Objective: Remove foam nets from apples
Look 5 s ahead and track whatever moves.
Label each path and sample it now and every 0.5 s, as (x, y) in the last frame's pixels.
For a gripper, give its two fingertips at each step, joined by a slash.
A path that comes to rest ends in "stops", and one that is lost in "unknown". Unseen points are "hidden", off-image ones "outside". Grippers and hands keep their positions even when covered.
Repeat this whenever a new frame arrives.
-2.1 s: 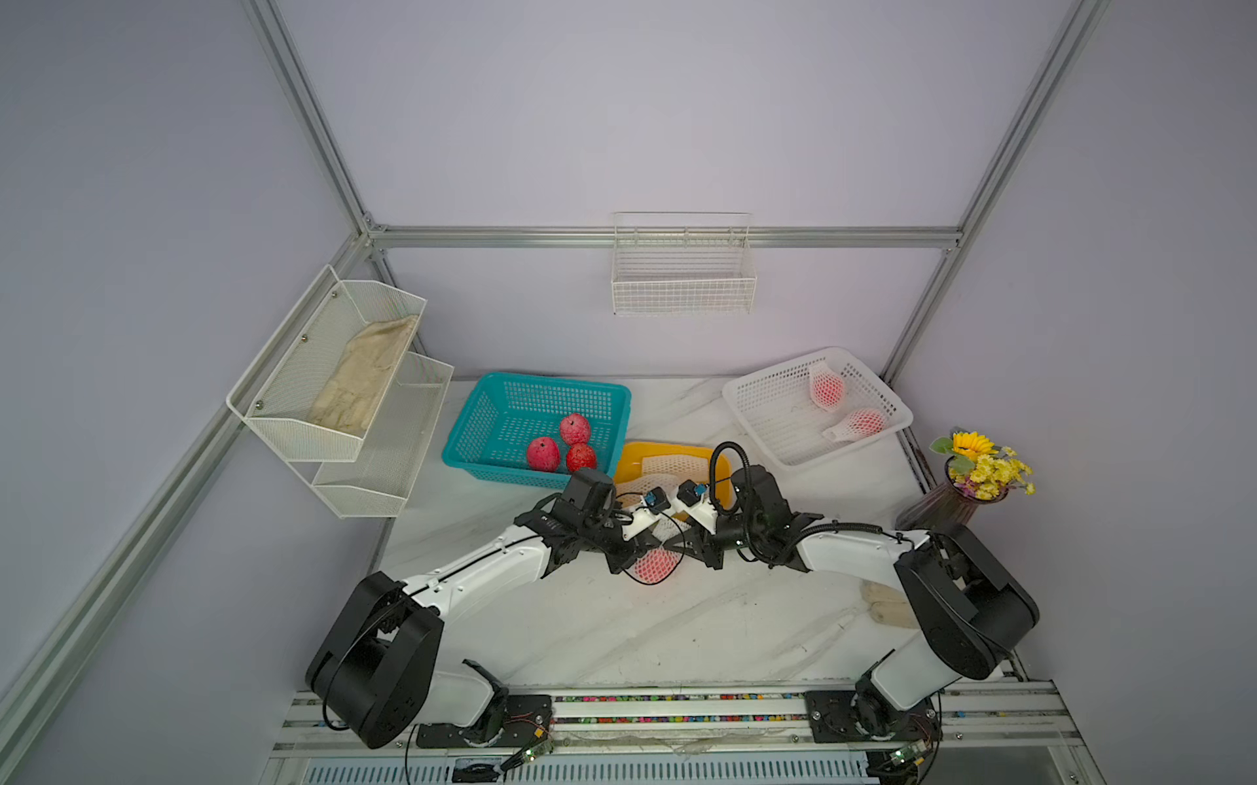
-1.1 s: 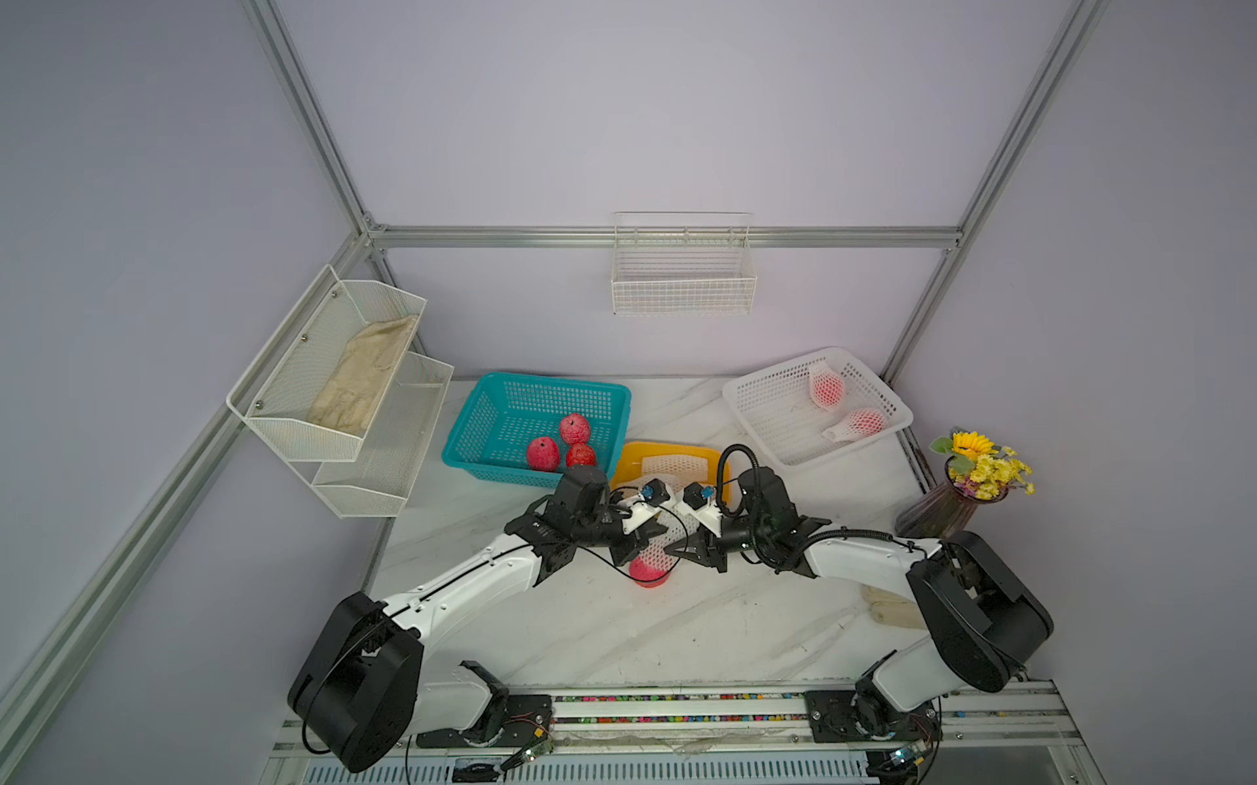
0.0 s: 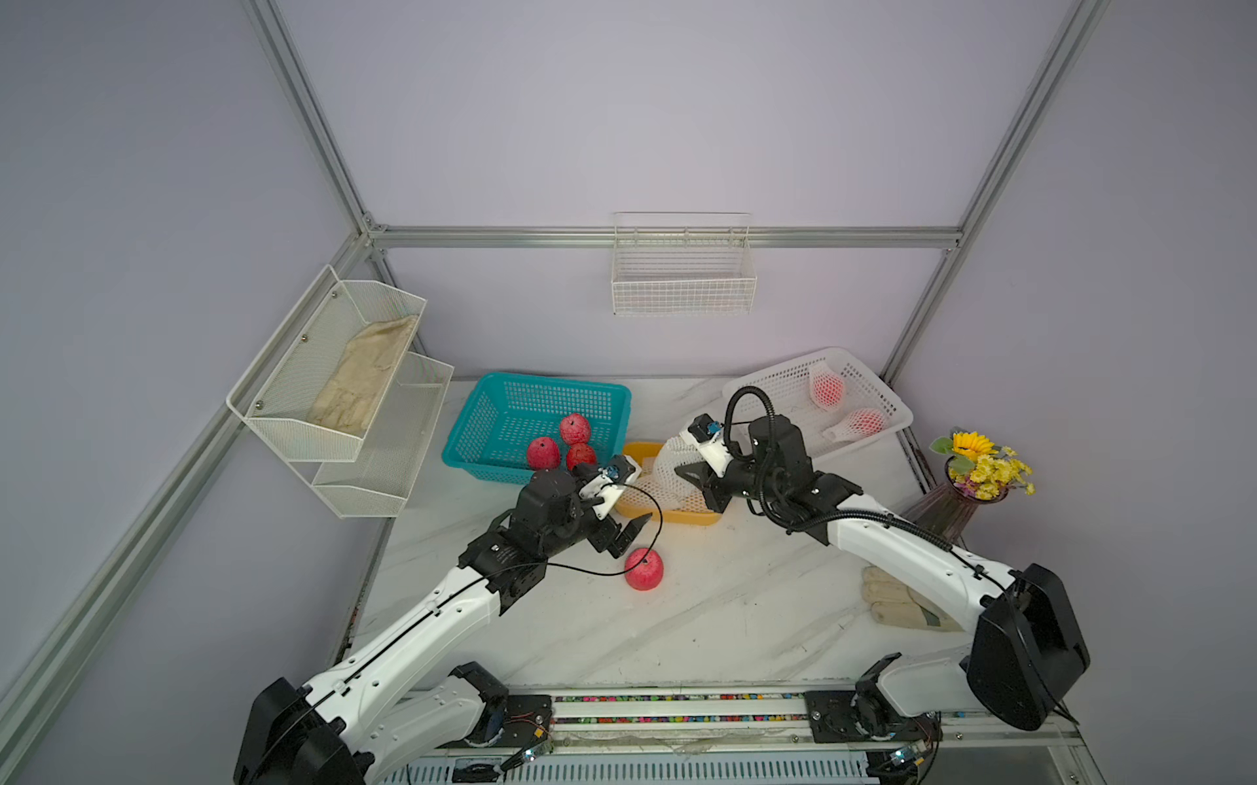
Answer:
red apple: (644, 569) (644, 569) (644, 569) (645, 569) (649, 568) (645, 557) (592, 485) hidden hidden (522, 438) (522, 437)
white foam net: (678, 471) (670, 475) (662, 485) stops
robot's left gripper: (613, 473)/(649, 515) (589, 504)/(627, 539) (599, 518)/(634, 557) (624, 534)/(649, 577) (632, 560)/(649, 594) (639, 559)/(652, 586) (578, 477)/(603, 497) (514, 421)/(541, 425) (511, 436)/(541, 438) (498, 399)/(546, 403) (555, 433)/(603, 448)
robot's right gripper: (677, 471)/(678, 468) (698, 479)/(703, 472) (680, 493)/(702, 464) (681, 503)/(706, 464) (692, 505)/(722, 463) (694, 513)/(722, 471) (696, 497)/(728, 457) (692, 490)/(726, 453) (713, 458)/(750, 431) (767, 415)/(812, 402) (795, 387)/(837, 378)

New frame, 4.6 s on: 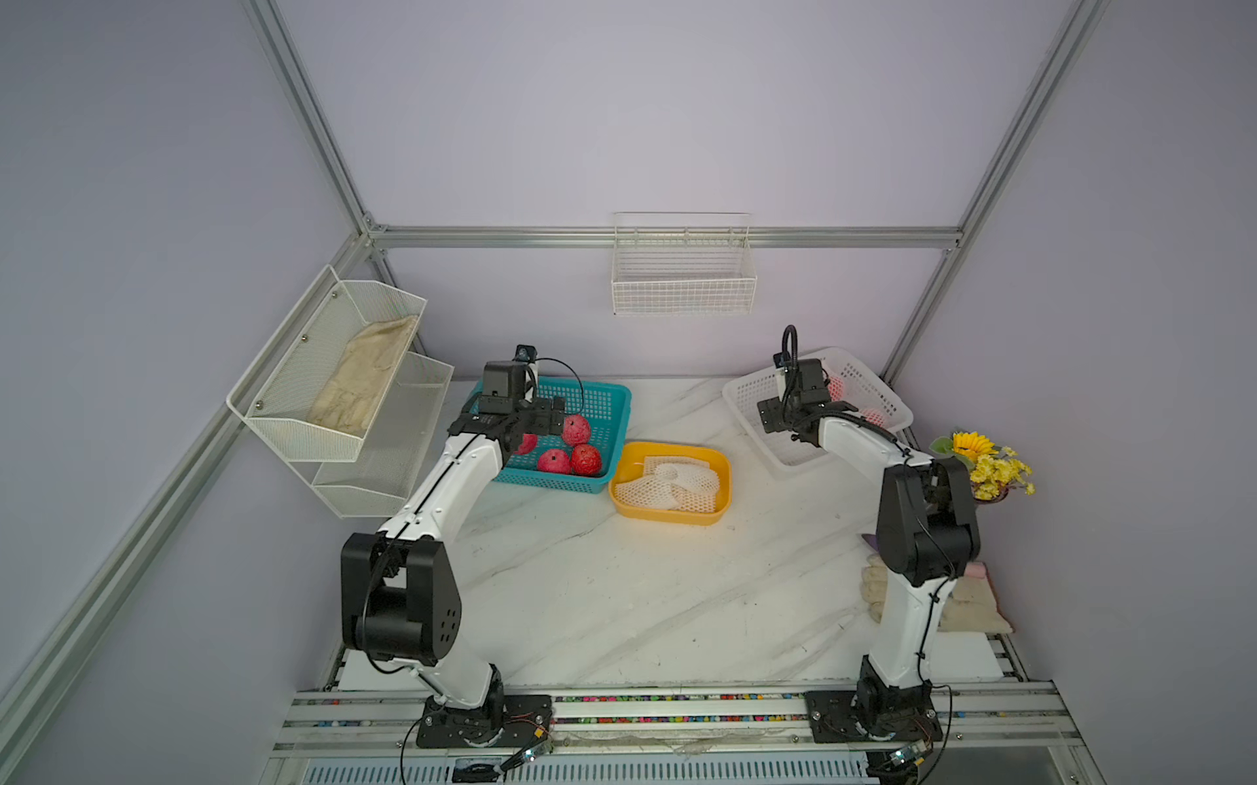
red apple: (827, 389) hidden hidden hidden hidden hidden hidden (784, 400) (743, 458) (688, 538) (672, 562)
white foam net: (827, 385) hidden hidden hidden hidden hidden hidden (784, 396) (743, 453) (688, 532) (672, 554)
robot's left gripper: (509, 401)/(558, 407) (558, 434)/(606, 449) (576, 445)/(622, 463) (587, 455)/(631, 476) (596, 461)/(638, 484) (596, 460)/(638, 482) (587, 447)/(633, 470) (582, 446)/(628, 471) (573, 458)/(620, 484) (563, 466)/(611, 490) (565, 494)/(611, 519)
robot's right gripper: (771, 408)/(814, 397) (799, 384)/(841, 376) (802, 380)/(842, 372) (814, 396)/(854, 390) (818, 386)/(853, 385) (810, 386)/(840, 387) (785, 379)/(816, 377) (772, 388)/(806, 382) (729, 464)/(760, 445) (670, 556)/(686, 523) (654, 582)/(664, 544)

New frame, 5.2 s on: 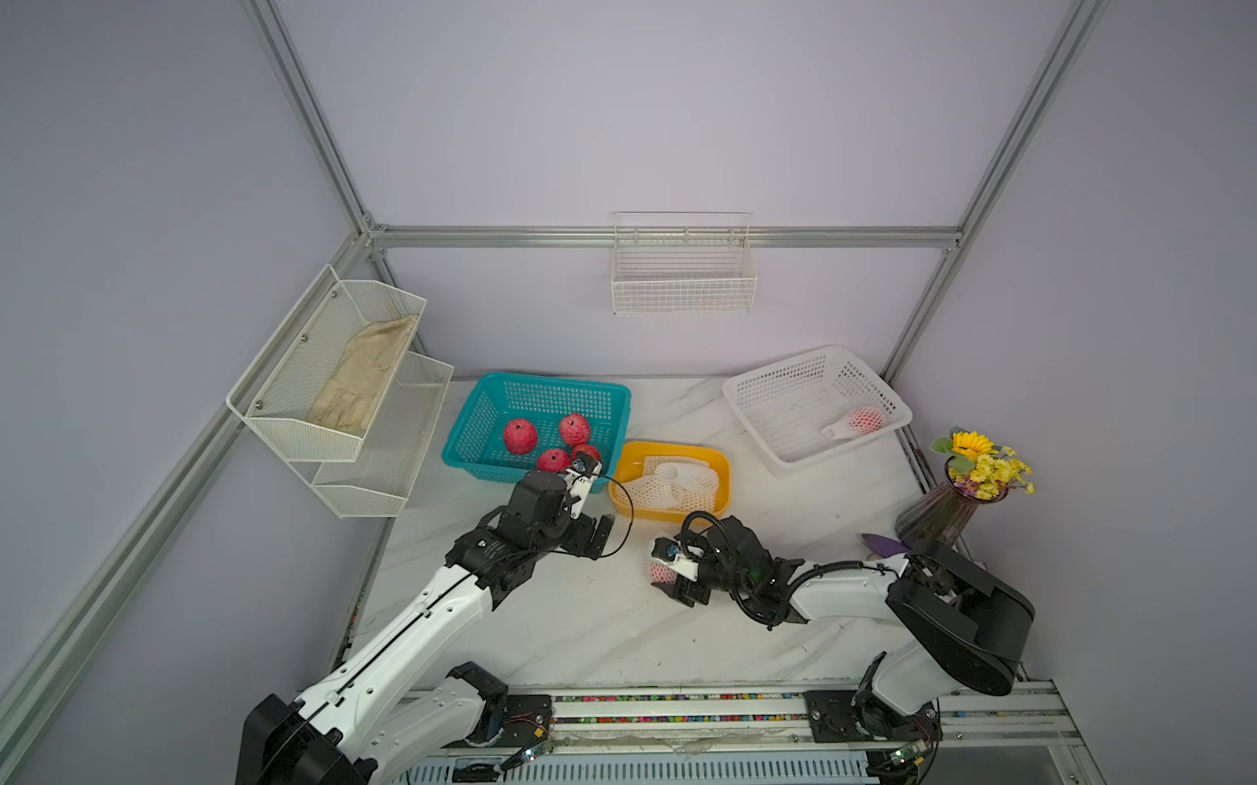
robot's left gripper: (566, 495)/(612, 520) (573, 498)/(618, 524) (574, 499)/(618, 526) (575, 506)/(618, 533) (584, 510)/(624, 540) (613, 521)/(644, 555) (643, 542)/(660, 568) (658, 548)/(666, 562) (662, 542)/(666, 548) stops
robot's right gripper: (654, 584)/(664, 545) (657, 594)/(670, 546) (655, 597)/(666, 546) (654, 597)/(664, 545) (656, 583)/(669, 534) (659, 585)/(672, 536) (668, 579)/(688, 534) (674, 587)/(693, 544) (671, 582)/(683, 547) (667, 575)/(673, 550) (665, 572)/(666, 562)

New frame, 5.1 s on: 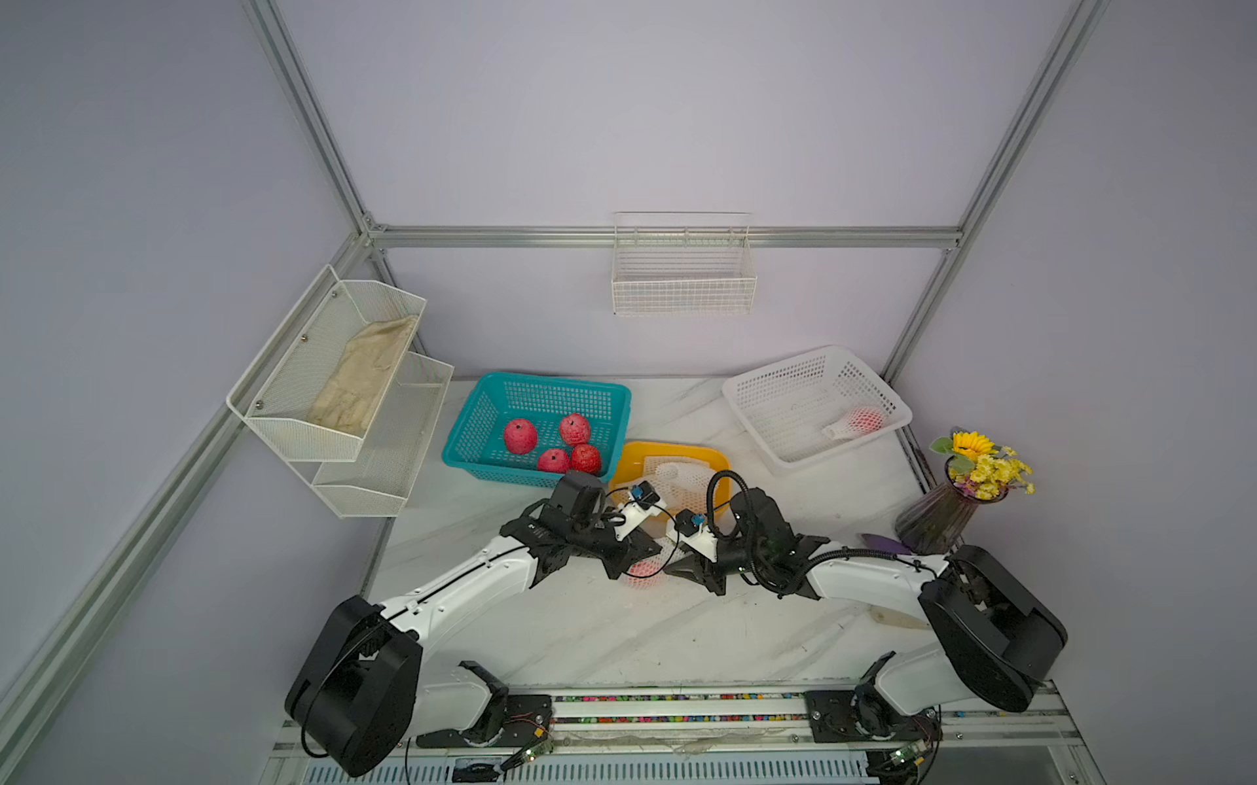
robot's left gripper: (658, 546)/(660, 550) (649, 534)/(661, 555) (635, 544)/(653, 574) (640, 559)/(651, 579) (646, 562)/(652, 574) (646, 562)/(651, 571) (651, 549)/(656, 559) (641, 546)/(655, 575) (643, 554)/(654, 576) (648, 549)/(657, 565) (648, 544)/(653, 553)

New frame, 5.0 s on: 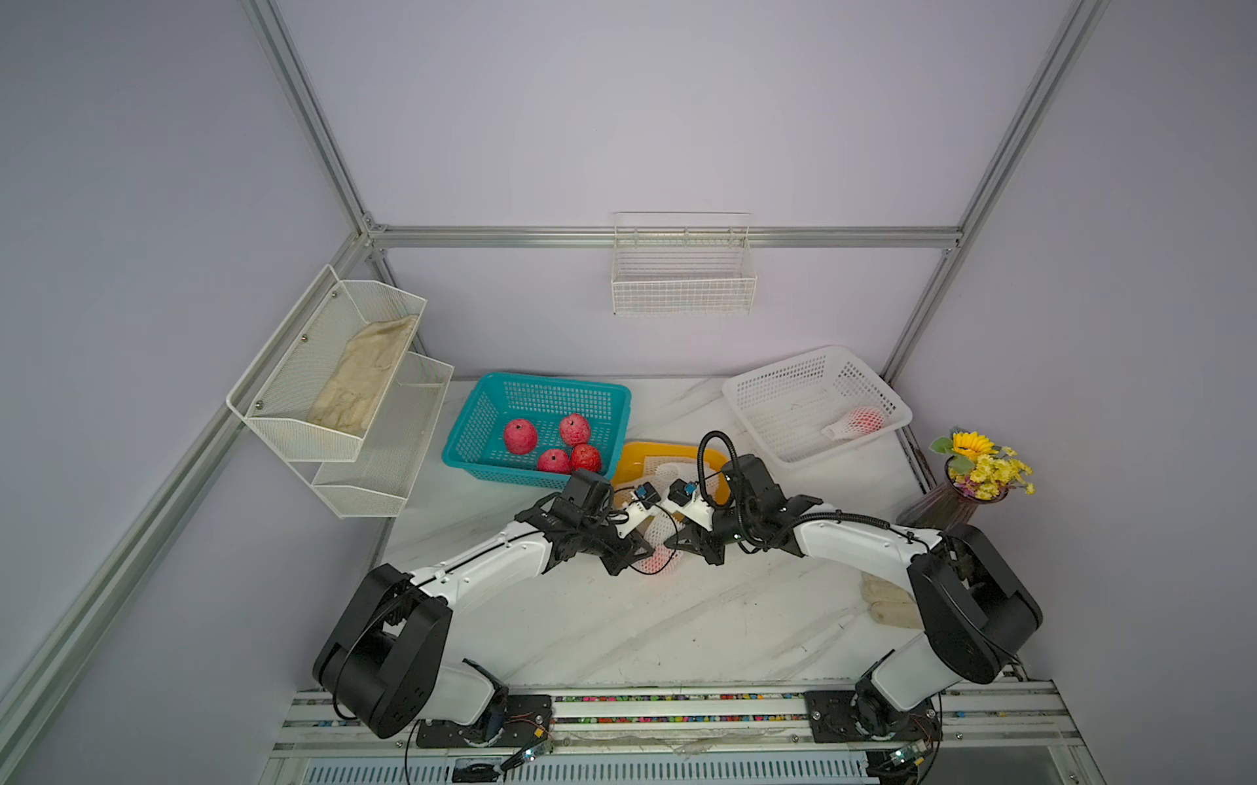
white foam net: (656, 548) (655, 546) (651, 544) (649, 542) (643, 542) (646, 543) (647, 547) (650, 542) (675, 482) (670, 446) (675, 427)
robot's left gripper: (648, 545)/(653, 553) (652, 541)/(656, 546) (656, 537)/(660, 543) (648, 529)/(659, 542) (616, 504)/(646, 530) (598, 505)/(633, 529) (596, 508)/(632, 532) (596, 508)/(632, 533) (579, 507)/(617, 529) stops
robot's right gripper: (666, 546)/(667, 541) (664, 553)/(668, 530) (664, 547)/(665, 542) (664, 541)/(665, 538) (657, 545)/(658, 542) (660, 542)/(661, 538) (657, 555)/(658, 550) (660, 551)/(661, 546) (685, 485)/(688, 479) (677, 450)/(681, 445) (677, 430)/(681, 426)

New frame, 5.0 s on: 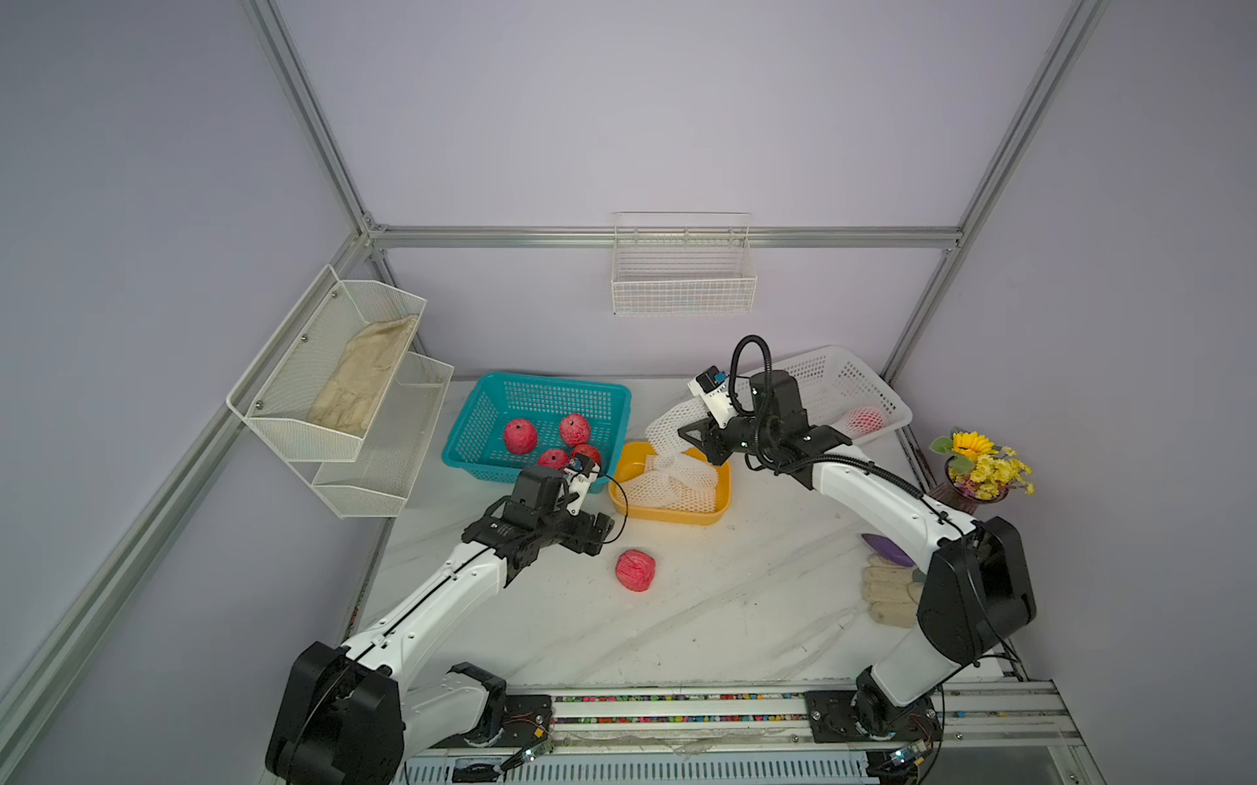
red apple: (634, 571) (634, 571) (634, 571) (634, 571) (634, 571) (634, 571) (634, 571) (634, 571) (634, 568) (633, 566) (616, 511)
white foam net: (676, 428) (660, 412) (649, 445) (649, 461) (649, 469) (645, 465) stops
robot's left gripper: (574, 506)/(612, 524) (571, 505)/(610, 522) (568, 504)/(607, 521) (567, 505)/(606, 522) (568, 505)/(607, 522) (568, 505)/(607, 522) (575, 511)/(612, 532) (596, 528)/(630, 557) (617, 548)/(647, 580) (623, 556)/(646, 577) (609, 518)/(634, 537)
robot's right gripper: (679, 432)/(683, 428) (660, 416)/(664, 414) (648, 448)/(651, 446) (647, 467)/(651, 465) (648, 469)/(665, 462) (644, 461)/(672, 449) (645, 452)/(674, 438) (645, 440)/(676, 424) (672, 420)/(711, 398) (682, 438)/(721, 416) (691, 438)/(731, 414)

